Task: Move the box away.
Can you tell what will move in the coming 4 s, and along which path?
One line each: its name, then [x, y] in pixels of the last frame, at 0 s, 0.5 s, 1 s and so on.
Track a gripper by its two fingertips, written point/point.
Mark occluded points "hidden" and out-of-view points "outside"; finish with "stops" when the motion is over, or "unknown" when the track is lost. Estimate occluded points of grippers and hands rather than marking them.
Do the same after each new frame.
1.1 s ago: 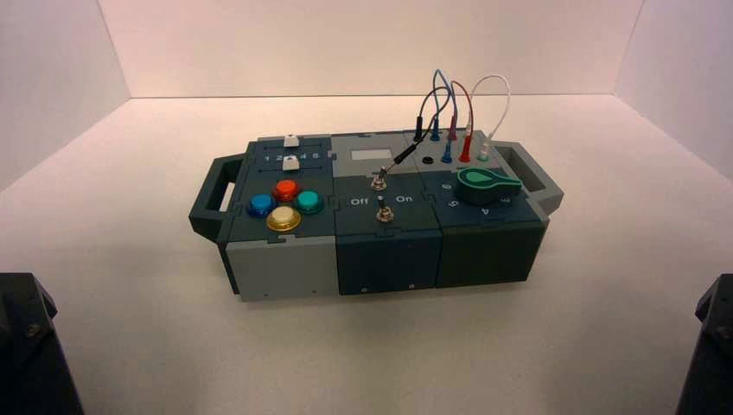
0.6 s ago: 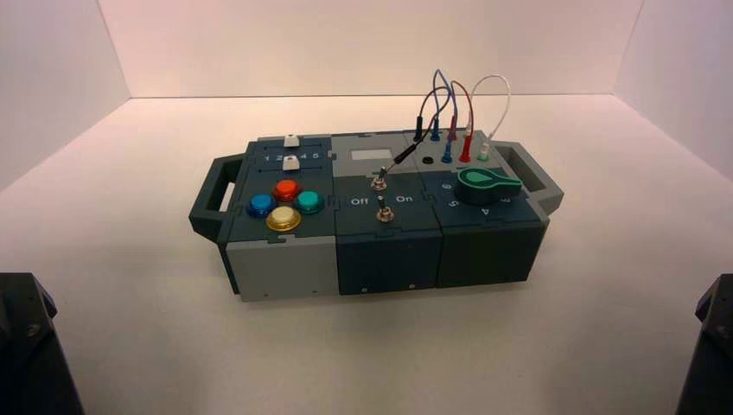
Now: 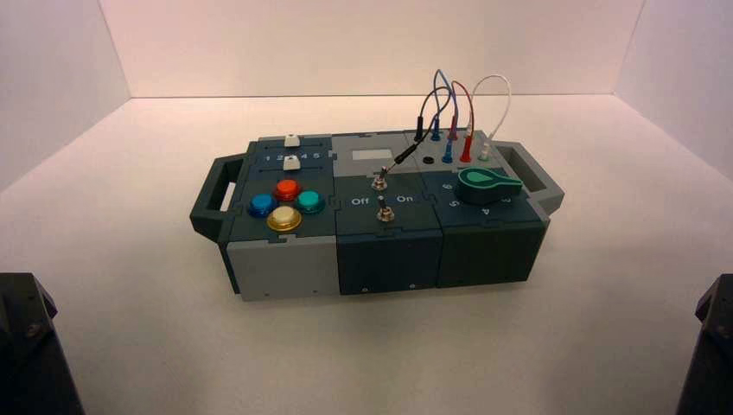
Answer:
box with buttons and switches: [378, 209] [378, 209] [378, 209] [378, 209] [377, 207] [377, 206] [371, 193] [366, 177] [366, 174]
robot's left gripper: outside [257, 82]/[257, 82] [281, 197]/[281, 197] [280, 244]/[280, 244] [286, 276]/[286, 276] [299, 277]/[300, 277] [287, 252]/[287, 252] [292, 204]/[292, 204] [274, 205]/[274, 205]
robot's right gripper: outside [579, 57]/[579, 57] [510, 163]/[510, 163] [513, 228]/[513, 228] [501, 253]/[501, 253] [490, 255]/[490, 255] [463, 226]/[463, 226] [451, 208]/[451, 208] [466, 199]/[466, 199]

